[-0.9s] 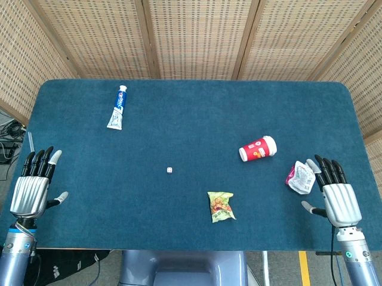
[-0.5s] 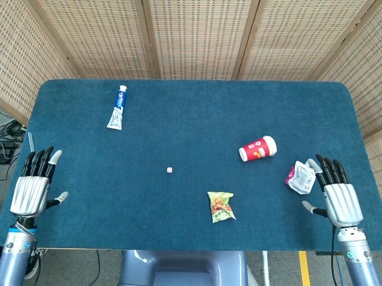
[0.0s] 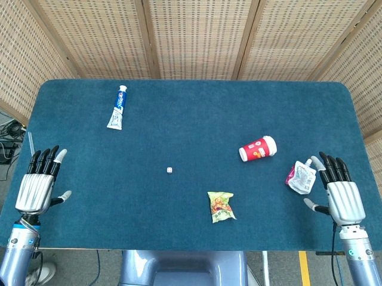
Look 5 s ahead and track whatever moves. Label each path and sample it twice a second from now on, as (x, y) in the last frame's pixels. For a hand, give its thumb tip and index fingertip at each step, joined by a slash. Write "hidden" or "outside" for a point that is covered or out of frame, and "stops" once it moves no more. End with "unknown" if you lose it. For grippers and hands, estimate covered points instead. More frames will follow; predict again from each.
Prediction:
small white die: (169, 170) (169, 170) (169, 170) (169, 170) (169, 170) (169, 170) (169, 170) (171, 169) (154, 148) (151, 153) (152, 151)
left robot hand: (70, 192)/(65, 150) (98, 177)/(99, 145) (132, 173)/(135, 149) (156, 175)/(159, 157) (165, 176)/(168, 162) (168, 174)/(171, 164) (169, 173)/(171, 167) (169, 173)/(172, 166) (152, 152)/(154, 144) (144, 150)/(149, 130) (146, 155)/(153, 122)
right robot hand: (305, 200)/(312, 157) (306, 198)/(315, 156) (312, 197)/(324, 154) (314, 196)/(329, 152) (316, 196)/(332, 152) (318, 195)/(334, 151) (319, 194)/(336, 150) (318, 194)/(336, 150) (317, 195)/(334, 151) stops

